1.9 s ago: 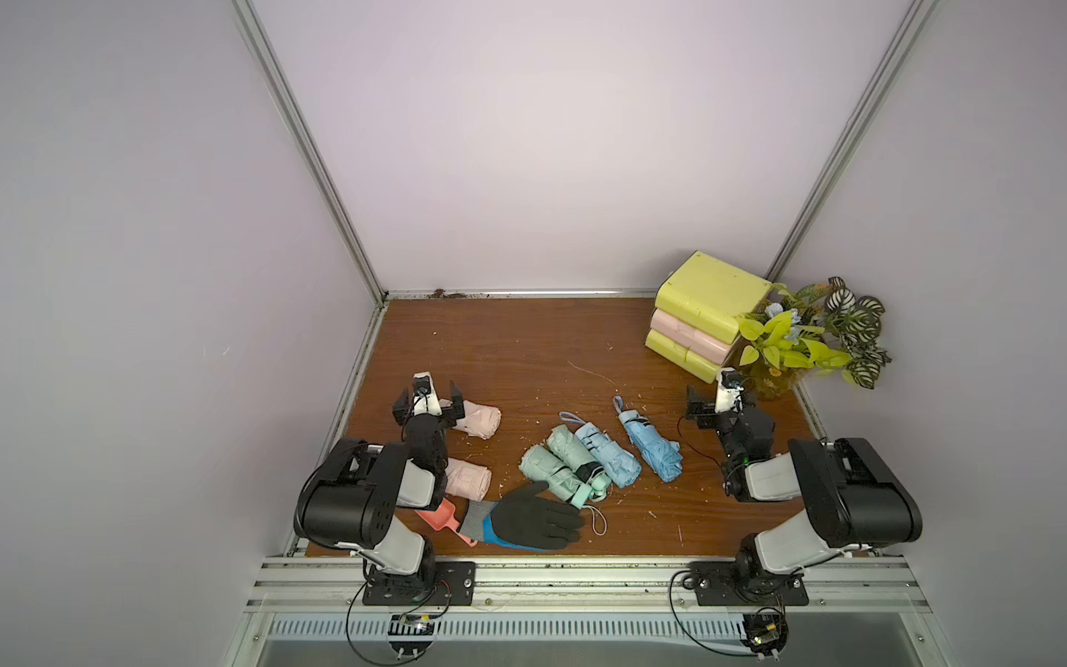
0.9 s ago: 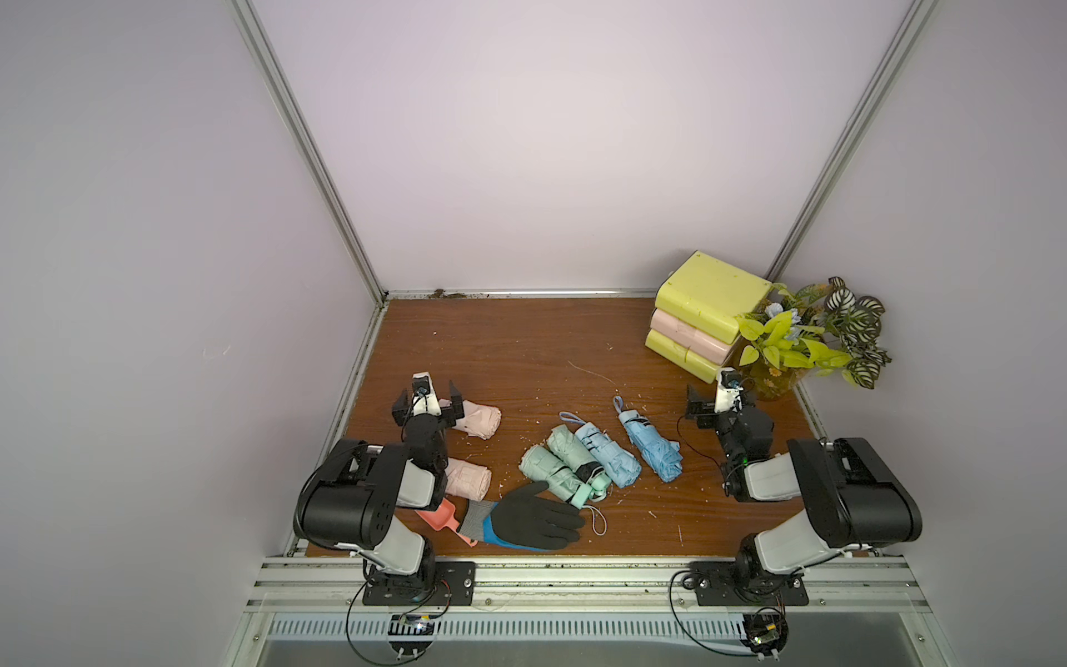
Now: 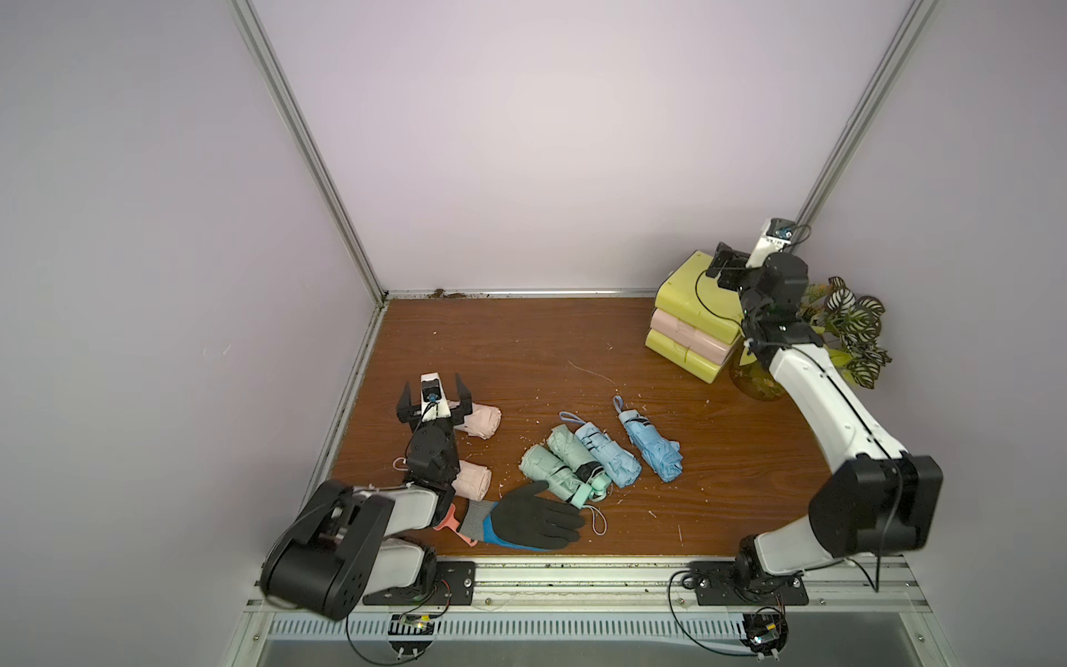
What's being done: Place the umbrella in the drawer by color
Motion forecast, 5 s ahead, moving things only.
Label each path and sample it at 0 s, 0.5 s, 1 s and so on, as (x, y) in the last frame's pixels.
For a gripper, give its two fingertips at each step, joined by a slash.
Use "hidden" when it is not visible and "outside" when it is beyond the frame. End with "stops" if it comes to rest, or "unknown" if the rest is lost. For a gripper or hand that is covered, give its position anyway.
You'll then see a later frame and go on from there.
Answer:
yellow-green drawer cabinet: (707, 317) (707, 317) (705, 317) (688, 315) (660, 312) (629, 314) (609, 322) (608, 327) (608, 328) (607, 328) (588, 332)
robot's left gripper: (409, 381)/(454, 372) (401, 384)/(442, 371) (439, 363)/(478, 356) (471, 342)/(507, 338) (533, 308)/(567, 310) (576, 308)/(604, 310) (586, 338)/(617, 343) (557, 321)/(596, 328) (543, 274)/(575, 283) (564, 288)/(590, 295) (542, 311)/(572, 312)
robot's right gripper: (723, 241)/(768, 252) (725, 243)/(763, 257) (754, 270)/(789, 290) (709, 274)/(736, 288) (690, 263)/(720, 274) (631, 274)/(658, 270) (603, 283)/(629, 275) (656, 271)/(691, 276) (669, 317)/(696, 329) (651, 316)/(670, 331) (611, 302)/(631, 312)

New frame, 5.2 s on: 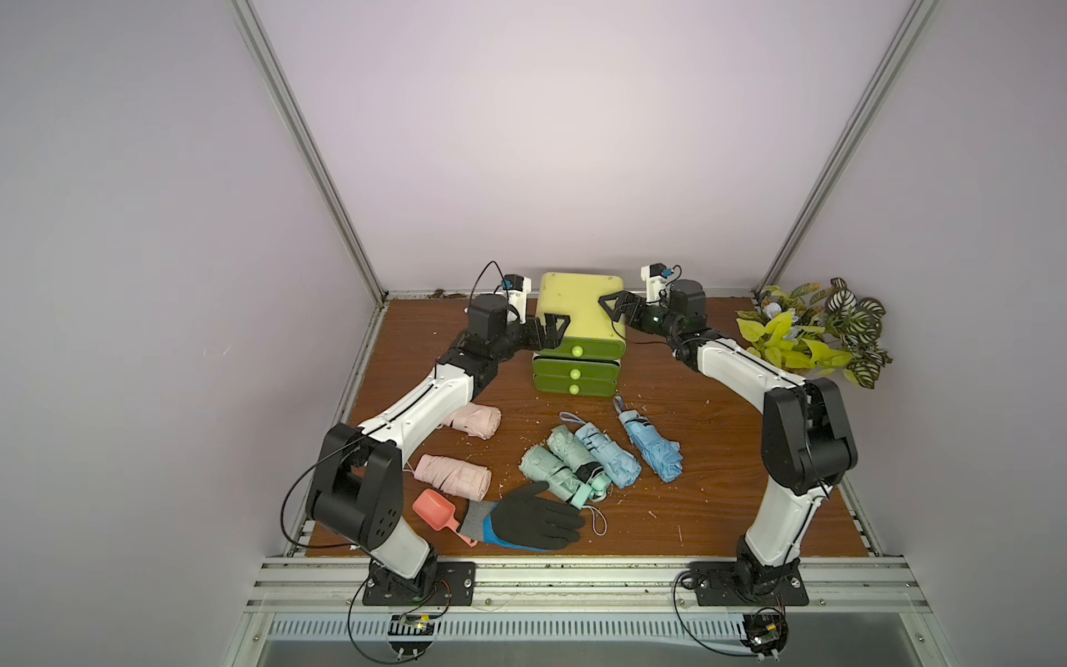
robot's left gripper: (537, 318)/(569, 319) (522, 320)/(556, 318) (512, 321)/(547, 316) (511, 310)/(546, 304) stops
robot's right gripper: (597, 298)/(619, 306) (596, 292)/(626, 292) (609, 351)/(638, 349) (573, 364)/(600, 362) (559, 374)/(585, 367) (562, 354)/(584, 351) (566, 346)/(584, 348) (569, 340)/(587, 344) (568, 336)/(579, 339) (575, 344)/(582, 346) (582, 378)/(590, 378)

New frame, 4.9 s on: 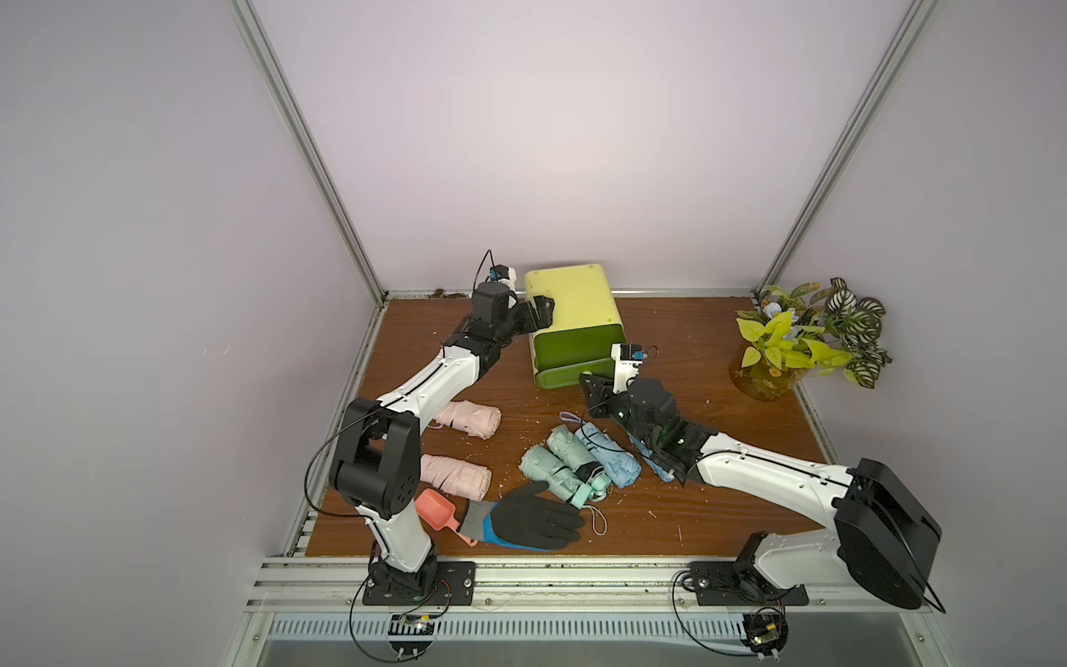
bright blue folded umbrella: (650, 442) hidden hidden (651, 439) (657, 426) (663, 414) (669, 352) (614, 362) (597, 352) (589, 365) (586, 359)
robot's left gripper: (519, 309)/(551, 301) (514, 301)/(548, 292) (509, 309)/(545, 302) (502, 351)/(535, 348) (511, 365)/(542, 363) (511, 362)/(543, 360) (515, 327)/(550, 327) (537, 345)/(566, 347) (570, 357)/(594, 362) (574, 353)/(589, 358) (576, 344)/(584, 346)
robot's right gripper: (581, 376)/(589, 376) (581, 384)/(593, 383) (587, 396)/(611, 391) (642, 433)/(670, 434) (643, 444)/(666, 446) (658, 445)/(658, 445) (684, 349)/(685, 348) (629, 373)/(630, 372) (616, 366)/(617, 365) (604, 379)/(605, 378) (605, 380)/(629, 350)

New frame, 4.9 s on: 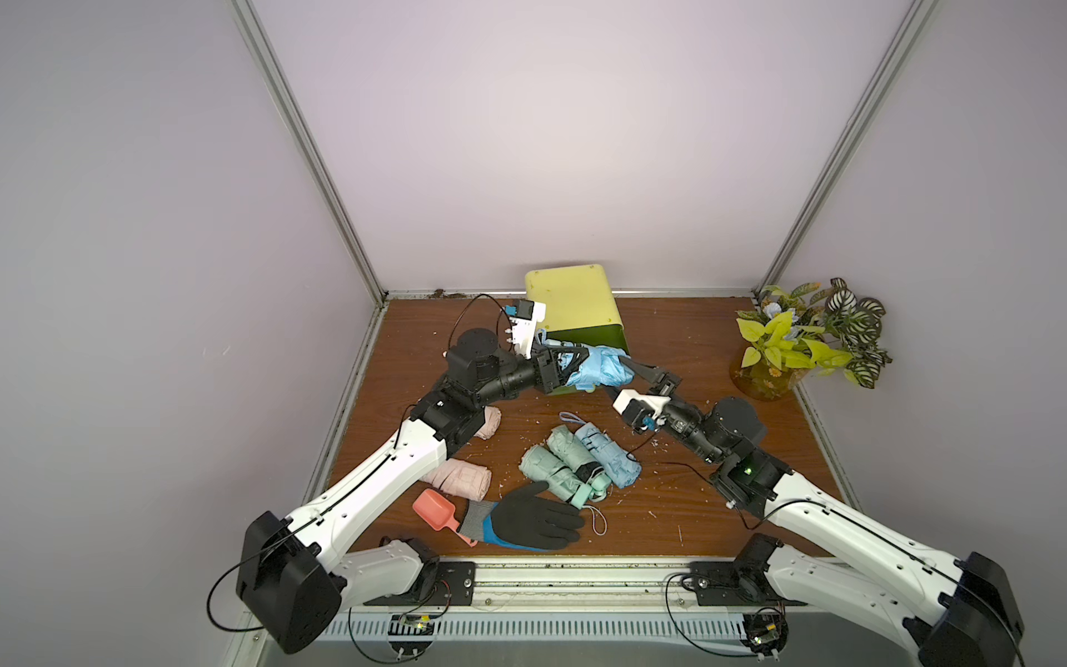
bright blue folded umbrella: (589, 364) (572, 328) (581, 351) (584, 362) stops
pale blue folded umbrella: (609, 454) (609, 454) (609, 454) (609, 454) (609, 454) (609, 454) (609, 454) (612, 445) (627, 413) (616, 394) (589, 385)
robot's left gripper: (578, 349)/(585, 352) (560, 315)/(571, 316) (577, 338)/(586, 339) (564, 313)/(599, 314) (533, 317)/(573, 321) (511, 367)/(548, 371) (516, 369)/(551, 374) (517, 372)/(552, 376) (528, 365)/(562, 372) (548, 359)/(577, 370) (566, 366)/(587, 384)
robot's right gripper: (603, 382)/(621, 356) (646, 365)/(686, 341) (634, 366)/(672, 348) (631, 369)/(670, 351) (621, 387)/(658, 369) (622, 462)/(652, 448) (608, 460)/(637, 446) (620, 463)/(620, 463) (643, 417)/(646, 415) (637, 402)/(639, 398) (613, 393)/(614, 388)

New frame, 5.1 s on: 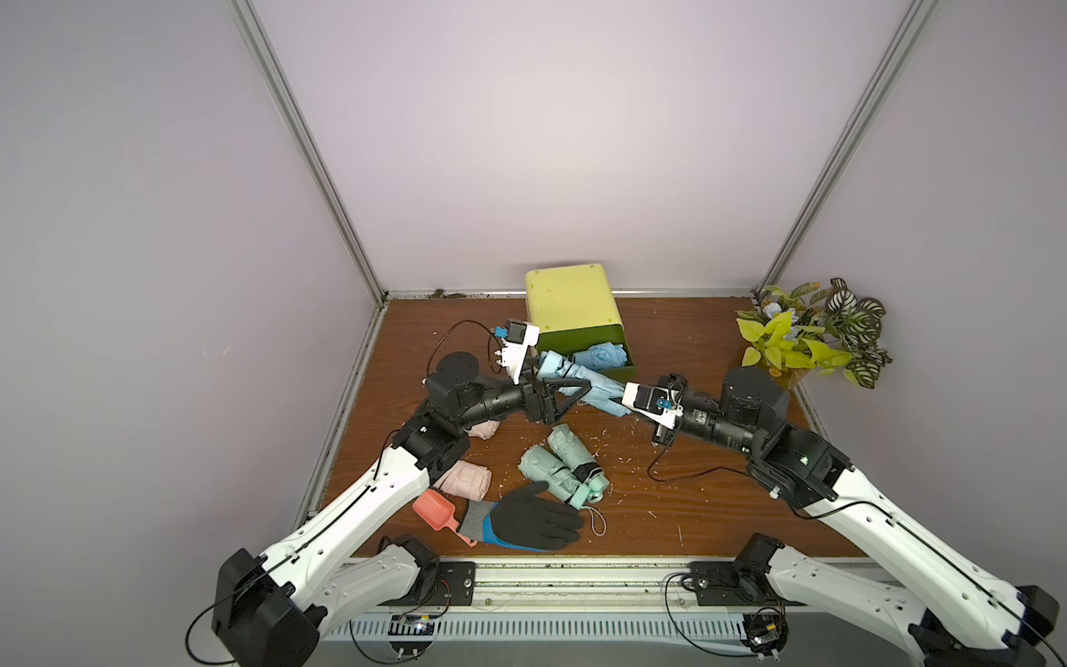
pale blue folded umbrella: (585, 384) (578, 370) (554, 339) (558, 339) (568, 344) (565, 345) (568, 347) (572, 342) (594, 342) stops
robot's left gripper: (568, 368)/(587, 386) (574, 367)/(579, 371) (541, 325)/(551, 325) (551, 335)/(562, 335) (554, 337)/(585, 336) (528, 308)/(567, 308) (486, 341)/(527, 342) (463, 358)/(505, 360) (464, 359)/(506, 361) (476, 357)/(517, 358) (517, 323)/(558, 325)
robot's right gripper: (612, 391)/(614, 387) (606, 394)/(618, 363) (625, 376)/(653, 347) (620, 378)/(648, 352) (617, 378)/(645, 355) (596, 357)/(623, 340) (540, 359)/(566, 341) (532, 348)/(559, 328) (562, 339)/(590, 321) (554, 345)/(585, 324) (614, 369)/(644, 356)

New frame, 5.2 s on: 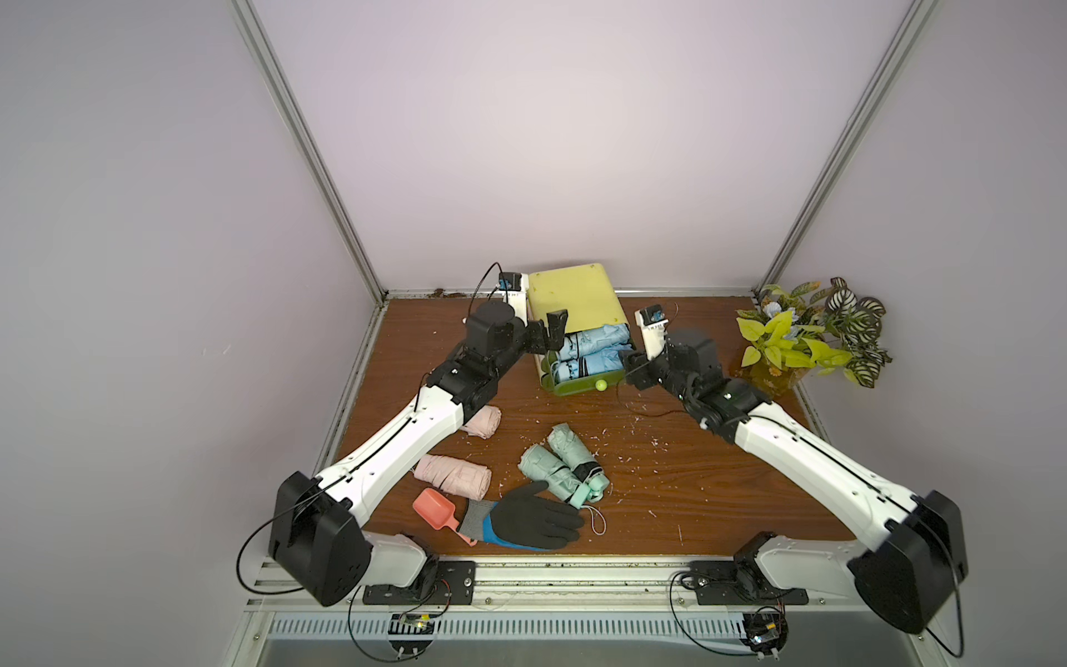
green drawer with knob: (592, 360) (592, 360) (592, 359) (592, 359) (592, 359) (587, 352) (578, 342) (573, 336) stops
robot's left gripper: (523, 309)/(564, 311) (522, 298)/(562, 299) (514, 282)/(551, 280) (511, 264)/(540, 259) (528, 276)/(552, 272) (528, 282)/(550, 277) (527, 283)/(548, 276) (525, 283)/(546, 274) (520, 268)/(544, 260) (497, 330)/(527, 325) (517, 341)/(545, 342)
robot's right gripper: (619, 349)/(647, 340) (610, 327)/(635, 320) (612, 325)/(640, 317) (609, 388)/(633, 377) (593, 388)/(615, 379) (577, 384)/(598, 375) (557, 358)/(580, 349) (550, 352)/(574, 339) (584, 355)/(614, 340) (590, 380)/(613, 374) (569, 358)/(588, 357)

